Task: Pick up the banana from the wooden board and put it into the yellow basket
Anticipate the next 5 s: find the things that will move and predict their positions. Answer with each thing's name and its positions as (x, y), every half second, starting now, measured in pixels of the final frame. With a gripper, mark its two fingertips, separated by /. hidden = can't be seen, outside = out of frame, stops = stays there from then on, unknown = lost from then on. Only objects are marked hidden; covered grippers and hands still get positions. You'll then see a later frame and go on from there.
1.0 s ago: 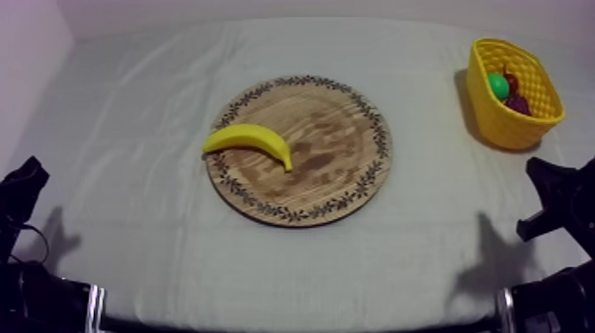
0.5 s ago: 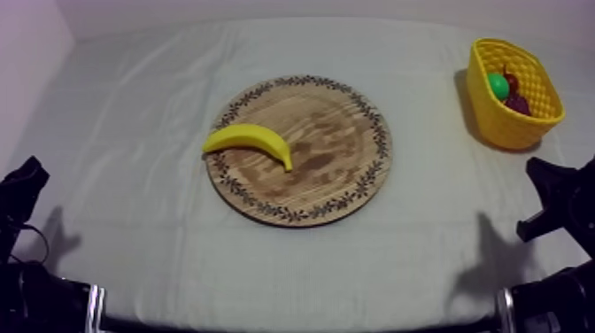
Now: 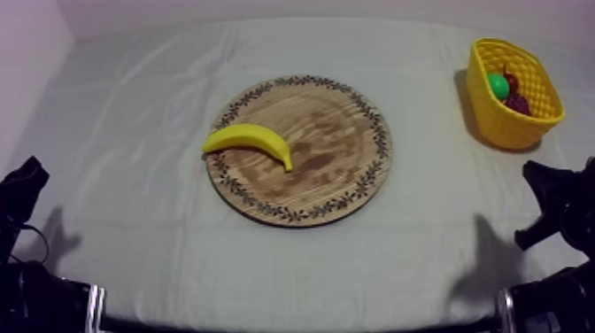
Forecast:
robot's right gripper: (534, 176)/(535, 175) (555, 146)/(556, 145) (556, 34)/(556, 34) outside (366, 4)/(367, 2) (317, 39)/(337, 2) (292, 107)/(313, 47) (258, 144)/(278, 88) (243, 143)/(265, 93) (258, 149)/(276, 107) (261, 146)/(270, 122)

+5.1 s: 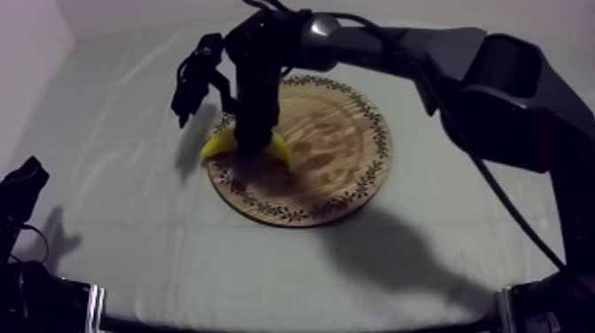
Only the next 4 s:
yellow banana: (249, 144) (295, 67) (356, 2) hidden (497, 51) (489, 85) stops
robot's right gripper: (263, 143)/(271, 120) (308, 72)/(319, 50) outside outside (512, 32)/(546, 27) (530, 18)/(564, 13) (559, 36)/(568, 33) (559, 125)/(560, 124) (534, 175)/(534, 175)

